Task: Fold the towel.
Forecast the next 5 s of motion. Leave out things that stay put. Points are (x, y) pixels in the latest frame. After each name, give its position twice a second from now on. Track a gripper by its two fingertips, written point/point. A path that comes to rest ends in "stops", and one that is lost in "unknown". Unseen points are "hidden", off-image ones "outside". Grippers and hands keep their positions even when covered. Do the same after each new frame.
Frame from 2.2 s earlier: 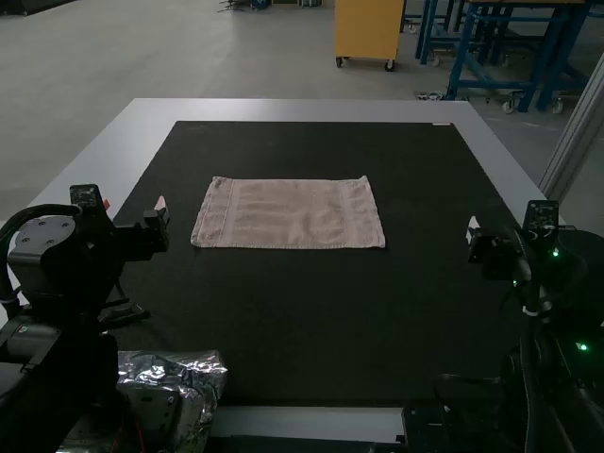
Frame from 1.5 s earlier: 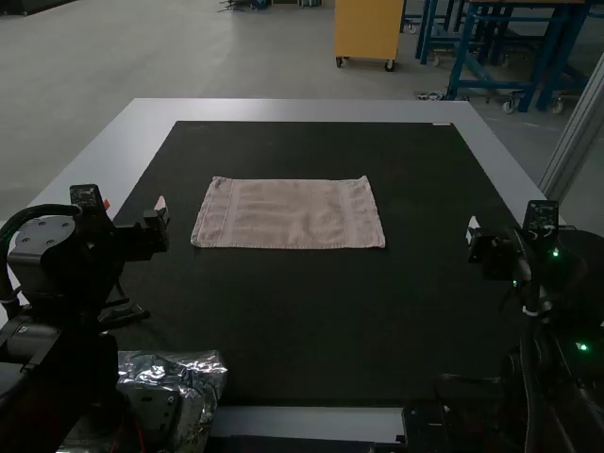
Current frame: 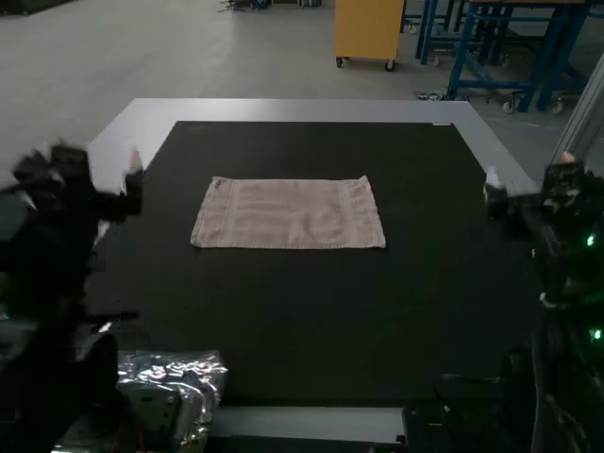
robot's left gripper: (58, 141)/(129, 151) (116, 143)/(168, 158) (140, 185)/(186, 193) (158, 196)/(199, 200) (168, 198)/(206, 199) (176, 195)/(212, 195) (177, 198)/(211, 197) (202, 196)/(202, 196) (205, 191)/(205, 191) (196, 192)/(196, 192) (192, 190)/(192, 190)
robot's right gripper: (496, 163)/(567, 148) (467, 150)/(517, 143) (420, 199)/(460, 192) (381, 199)/(416, 192) (369, 193)/(401, 187) (355, 193)/(385, 186) (351, 192)/(381, 186) (361, 191)/(361, 191) (361, 189)/(361, 189) (366, 180)/(366, 180) (371, 188)/(371, 188)

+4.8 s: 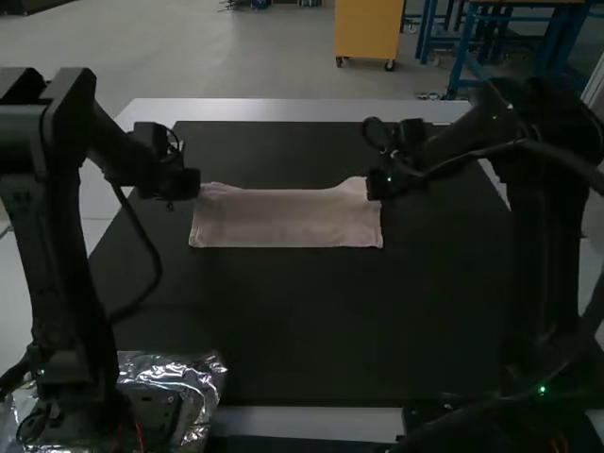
pink towel: (287, 216) (287, 218) (287, 226) (287, 232) (287, 233) (293, 232) (318, 230) (311, 230) (296, 230) (284, 230) (279, 232)
robot's left gripper: (194, 190)/(194, 190) (188, 190)/(188, 190) (185, 208)/(185, 208) (162, 227)/(200, 225) (161, 212)/(199, 210) (161, 215)/(199, 212) (161, 214)/(199, 211) (159, 209)/(198, 206) (159, 201)/(199, 199) (159, 210)/(199, 208) (151, 210)/(191, 207)
robot's right gripper: (368, 186)/(368, 186) (373, 192)/(373, 192) (376, 213)/(376, 213) (366, 227)/(397, 224) (361, 228)/(392, 225) (372, 232)/(372, 232) (415, 204)/(415, 204) (363, 205)/(363, 205) (301, 205)/(301, 205) (265, 209)/(265, 209) (228, 197)/(253, 191)

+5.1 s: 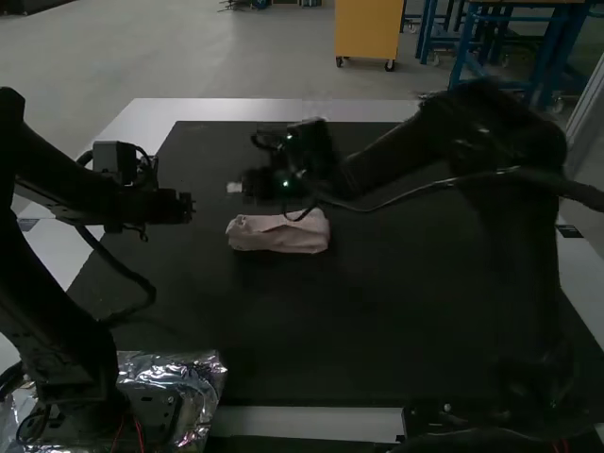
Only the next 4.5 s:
robot's left gripper: (151, 209)/(192, 207) (148, 208)/(189, 206) (147, 202)/(188, 199) (138, 187)/(182, 185) (119, 124)/(171, 125) (73, 97)/(136, 96) (39, 106)/(112, 109) (100, 164)/(160, 174) (98, 203)/(155, 206) (97, 204)/(154, 207)
robot's right gripper: (232, 183)/(250, 179) (270, 201)/(270, 201) (272, 229)/(272, 229) (274, 192)/(287, 191) (356, 45)/(397, 47) (519, 9)/(587, 8) (576, 45)/outside (514, 141)/(587, 143) (484, 213)/(545, 212) (473, 217)/(531, 214)

